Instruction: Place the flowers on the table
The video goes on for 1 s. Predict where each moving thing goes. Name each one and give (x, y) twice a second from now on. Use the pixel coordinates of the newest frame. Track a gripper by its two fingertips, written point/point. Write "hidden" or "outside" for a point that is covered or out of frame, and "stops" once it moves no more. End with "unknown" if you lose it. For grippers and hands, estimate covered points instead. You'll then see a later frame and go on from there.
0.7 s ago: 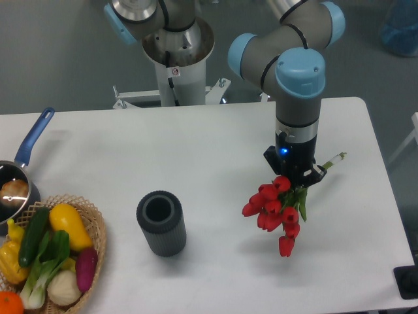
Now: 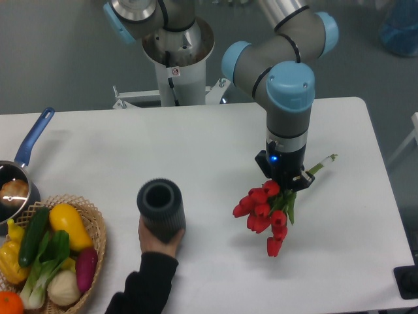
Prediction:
red tulip bouquet: (275, 205) (260, 212) (253, 218)
dark gray ribbed vase: (161, 211) (145, 189) (144, 188)
black robot gripper: (278, 186)/(289, 192) (263, 188)/(283, 200) (258, 188)/(288, 207)

